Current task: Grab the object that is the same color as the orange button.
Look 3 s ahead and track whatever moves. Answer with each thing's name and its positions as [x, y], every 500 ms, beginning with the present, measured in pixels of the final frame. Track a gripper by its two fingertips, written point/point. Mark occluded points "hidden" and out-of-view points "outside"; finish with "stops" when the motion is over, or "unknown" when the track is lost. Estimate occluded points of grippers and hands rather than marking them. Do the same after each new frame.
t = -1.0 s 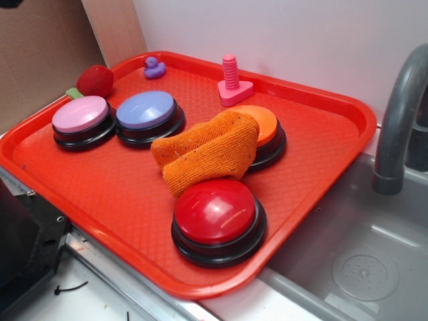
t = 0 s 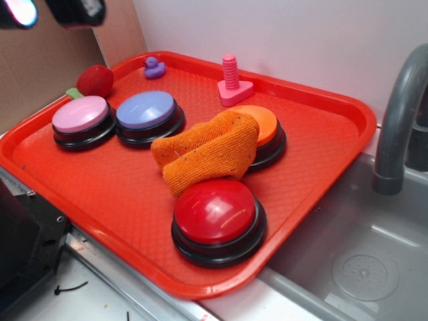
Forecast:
orange cloth: [208, 152] [208, 152] [208, 154] [210, 157] [210, 161] [207, 162] [205, 162]
robot's right gripper: [33, 25]/[86, 22] [136, 101]/[198, 94] [180, 144]/[240, 138] [190, 160]/[247, 159] [192, 167]/[240, 166] [201, 167]/[226, 167] [199, 163]/[216, 163]

